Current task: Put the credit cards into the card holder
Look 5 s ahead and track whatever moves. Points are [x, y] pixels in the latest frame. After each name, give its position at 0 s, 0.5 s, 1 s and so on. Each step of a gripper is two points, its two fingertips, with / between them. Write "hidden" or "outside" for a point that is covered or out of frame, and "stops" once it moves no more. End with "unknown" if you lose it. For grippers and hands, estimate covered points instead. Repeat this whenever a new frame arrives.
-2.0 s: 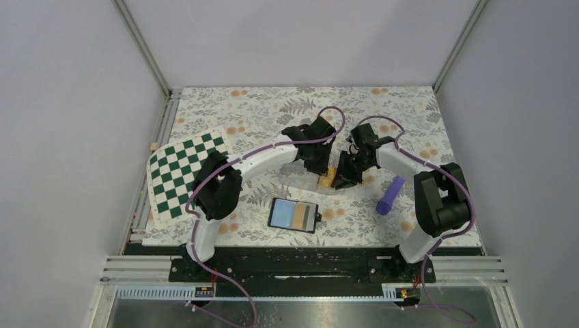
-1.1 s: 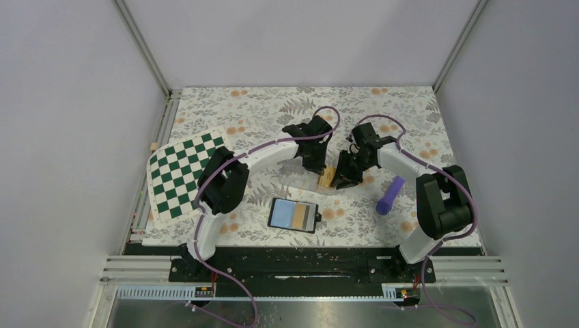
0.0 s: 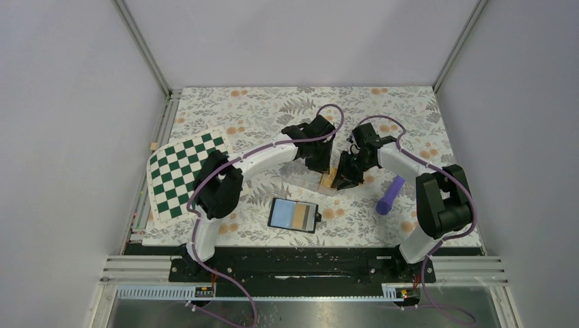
robot's right gripper: [332, 187]/[337, 188] [332, 187]/[337, 188] [332, 187]/[337, 188] [332, 187]/[337, 188] [332, 187]/[337, 188] [334, 180]/[339, 182] [333, 175]/[333, 175] [334, 185]/[334, 185] stops

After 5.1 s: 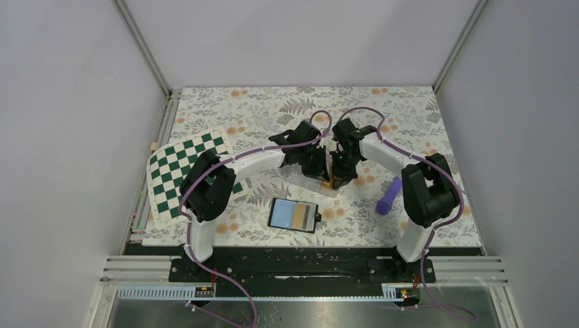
orange credit card: [328, 176] [326, 161] [295, 186] [295, 196] [297, 198] [303, 206] [307, 212] stops
robot's left gripper: [329, 180]/[329, 180] [320, 165]/[320, 165] [291, 194]/[291, 194] [292, 203]/[292, 203] [293, 202]/[295, 201] [272, 213]/[280, 209] [265, 219]/[274, 216] [274, 219]/[279, 218] [280, 225]/[284, 223] stops
robot's right gripper: [335, 188]/[335, 188] [330, 171]/[345, 172] [315, 189]/[326, 191] [298, 194]/[302, 198] [298, 194]/[298, 194] [309, 209]/[309, 209] stops

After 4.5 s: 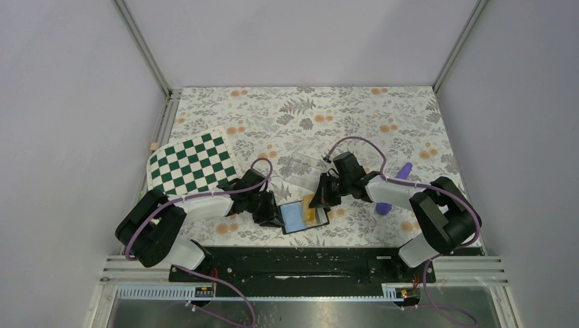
robot's left gripper: [280, 225]/[284, 224] [281, 225]/[284, 224] [283, 224]/[285, 223] [283, 221]/[285, 220] [284, 221]/[286, 221] [285, 221]/[287, 221] [286, 221]/[288, 221] [288, 221]/[290, 220] [289, 221]/[291, 220] [281, 217]/[288, 217] [290, 208]/[296, 208]
robot's right gripper: [310, 206]/[310, 206] [308, 210]/[308, 210] [307, 210]/[307, 210] [313, 215]/[313, 215] [309, 214]/[309, 214] [306, 213]/[312, 214] [307, 218]/[319, 218] [307, 220]/[321, 219] [301, 225]/[315, 223] [298, 223]/[315, 221] [310, 223]/[319, 222]

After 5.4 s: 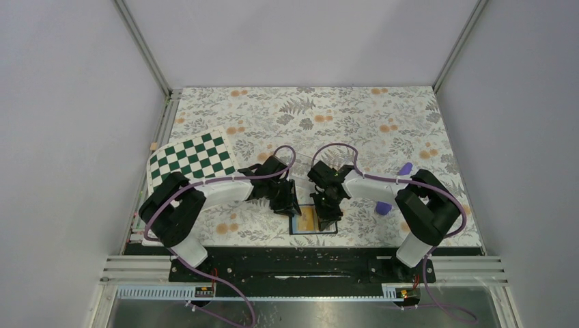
orange credit card: [307, 218] [309, 218] [311, 218] [311, 217] [314, 219] [319, 222] stops
robot's left gripper: [295, 215]/[300, 214] [297, 215]/[301, 214] [303, 211]/[307, 209] [304, 209]/[308, 208] [310, 212]/[314, 210] [319, 217]/[322, 216] [329, 224]/[334, 222] [331, 204]/[336, 204] [317, 168]/[322, 167] [324, 177]/[327, 176] [328, 179]/[328, 179]
robot's right gripper: [321, 229]/[321, 229] [320, 228]/[320, 228] [319, 228]/[319, 228] [318, 228]/[318, 228] [317, 228]/[318, 228] [324, 224]/[329, 223] [345, 215]/[349, 215] [344, 209]/[352, 210] [338, 183]/[347, 186] stops

